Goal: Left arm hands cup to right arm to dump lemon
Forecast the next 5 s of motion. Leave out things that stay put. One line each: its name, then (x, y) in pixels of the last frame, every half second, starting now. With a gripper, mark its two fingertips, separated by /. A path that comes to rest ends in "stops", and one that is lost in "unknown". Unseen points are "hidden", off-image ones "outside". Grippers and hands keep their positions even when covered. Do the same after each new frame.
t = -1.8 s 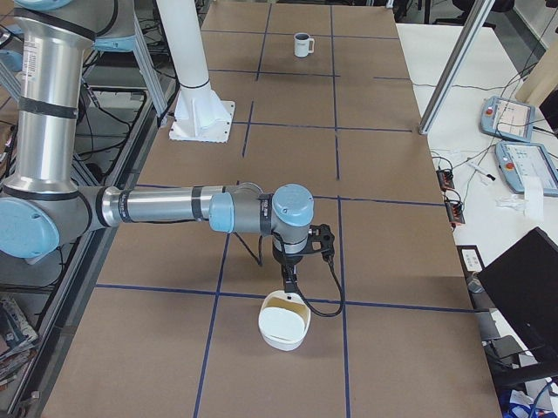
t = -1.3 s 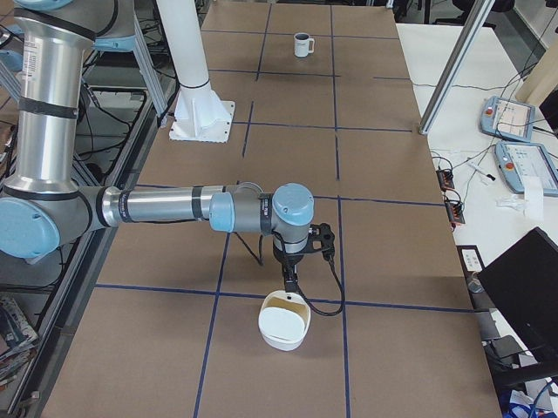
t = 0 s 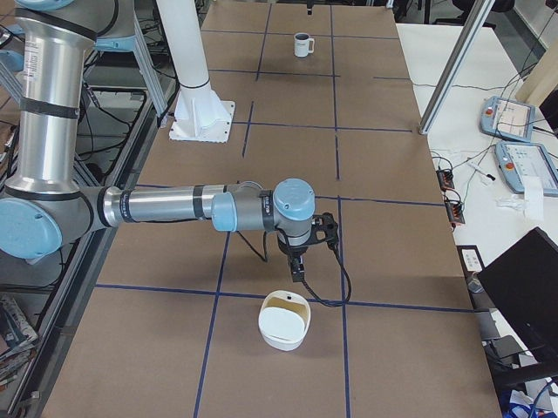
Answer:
white mug: (303, 45) (303, 45) (303, 45) (303, 45) (305, 42) (312, 41) (324, 50) (332, 59) (332, 68) (332, 78) (329, 83)
robot's left gripper: (308, 9)/(306, 17) (303, 26)/(303, 33) (298, 35)/(297, 42) (297, 39)/(296, 43) (299, 37)/(299, 38) (307, 32)/(307, 32) (320, 37)/(320, 37) (320, 56)/(320, 57) (319, 65)/(320, 66) (322, 72)/(323, 72) (317, 79)/(317, 79)
robot's right gripper: (290, 246)/(296, 276) (290, 246)/(296, 276) (290, 247)/(296, 276) (290, 247)/(296, 277) (290, 246)/(296, 276) (299, 238)/(309, 266) (329, 208)/(348, 227) (342, 163)/(362, 177) (329, 133)/(348, 142) (313, 100)/(329, 109) (307, 93)/(323, 101)

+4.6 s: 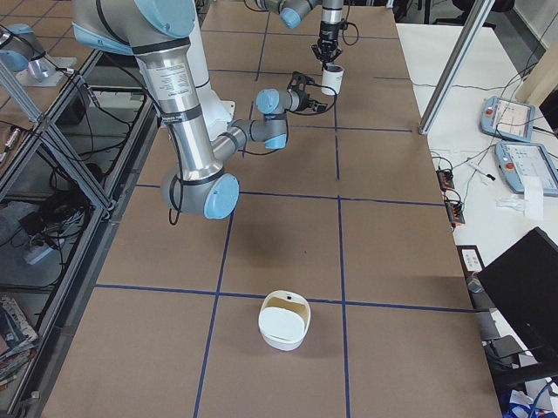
white mug: (332, 80) (328, 84) (323, 87) (319, 89) (316, 90) (318, 93) (322, 97) (330, 107) (343, 140) (331, 175) (306, 211)
robot's left gripper: (322, 74)/(322, 74) (315, 80)/(316, 80) (310, 82)/(311, 82) (308, 84)/(308, 84) (304, 83)/(305, 83) (302, 80)/(308, 81) (305, 61)/(320, 65) (307, 60)/(315, 65) (313, 56)/(313, 64) stops
robot's right gripper: (310, 97)/(326, 106) (307, 92)/(323, 100) (307, 91)/(323, 100) (307, 91)/(323, 99) (307, 90)/(323, 99) (305, 91)/(319, 99) (305, 95)/(319, 102) (320, 106)/(333, 114) (339, 139)/(351, 150) (327, 168)/(336, 185) (301, 195)/(306, 219)

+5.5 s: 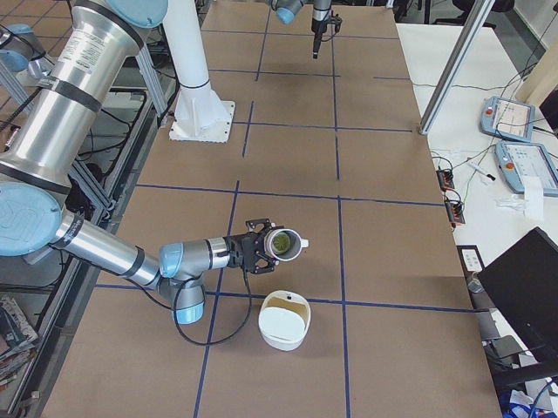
white mug: (286, 244) (289, 253) (290, 261) (288, 267) (288, 270) (288, 271) (288, 270) (287, 270) (290, 264) (297, 256) (311, 241)
robot's right gripper: (285, 226)/(288, 253) (285, 235)/(283, 260) (297, 241)/(292, 259) (296, 252)/(290, 262) (297, 258)/(290, 260) (297, 263)/(291, 258) (296, 262)/(290, 255) (295, 260)/(290, 257) (297, 248)/(291, 259) (303, 234)/(298, 252) (305, 217)/(300, 242)

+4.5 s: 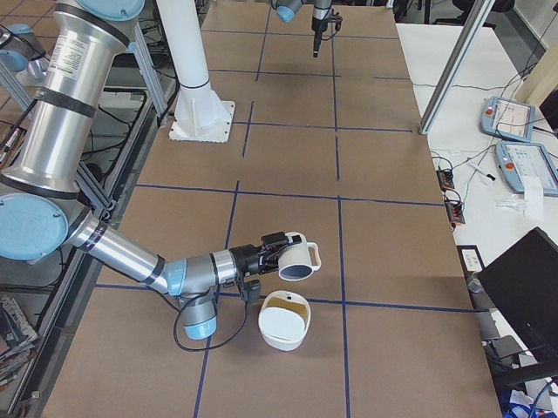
white mug: (296, 257) (310, 242) (324, 227) (337, 211) (346, 192) (355, 172) (351, 144) (341, 122) (331, 107) (324, 97) (322, 95)
robot's left gripper: (314, 51)/(312, 60) (314, 51)/(312, 60) (314, 51)/(313, 60) (315, 53)/(313, 61) (316, 54)/(314, 62) (319, 55)/(318, 63) (320, 54)/(321, 63) (315, 59)/(319, 67) (317, 64)/(324, 72) (318, 68)/(325, 76) (314, 74)/(320, 81)
robot's right gripper: (303, 234)/(298, 253) (305, 218)/(300, 242) (312, 213)/(311, 239) (327, 203)/(333, 229) (330, 196)/(340, 219) (342, 177)/(355, 195) (348, 145)/(358, 159) (334, 122)/(343, 130) (323, 106)/(332, 112) (318, 99)/(327, 105) (316, 97)/(324, 104)

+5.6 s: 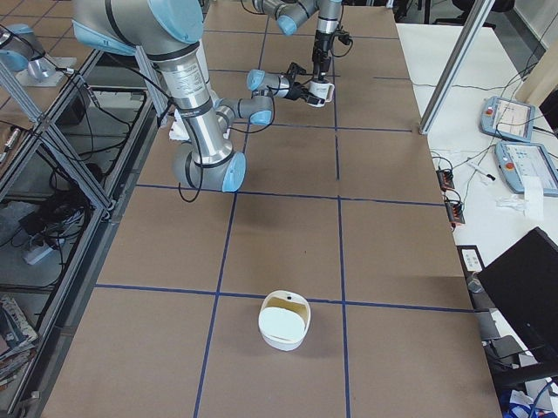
white mug: (319, 92) (319, 92) (319, 92) (320, 92) (332, 87) (342, 78) (337, 59) (331, 45) (321, 45) (310, 45) (310, 45)
robot's left gripper: (313, 79)/(318, 85) (312, 83)/(315, 87) (313, 86)/(313, 87) (313, 87)/(314, 88) (319, 89)/(320, 89) (337, 74)/(338, 74) (337, 49)/(337, 50) (316, 36)/(316, 36) (308, 37)/(308, 37) (309, 39)/(308, 41) (312, 25)/(309, 32)
robot's right gripper: (315, 94)/(324, 101) (315, 93)/(323, 100) (314, 93)/(323, 100) (313, 92)/(322, 101) (312, 91)/(321, 100) (311, 92)/(320, 100) (319, 95)/(329, 104) (343, 120)/(353, 131) (361, 148)/(371, 163) (353, 177)/(366, 196) (328, 209)/(336, 233)

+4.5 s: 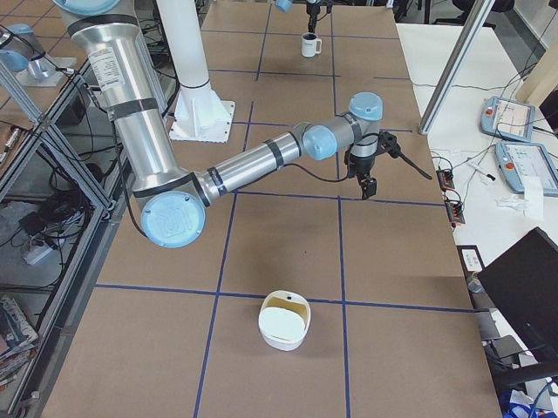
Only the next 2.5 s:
robot's left gripper: (309, 40)/(308, 41) (312, 26)/(309, 33) (313, 5)/(310, 12) outside/(306, 4) outside/(301, 3) outside/(300, 4)
robot's right gripper: (353, 176)/(366, 195) (329, 208)/(338, 231) (295, 240)/(299, 268) (283, 252)/(285, 281) stops

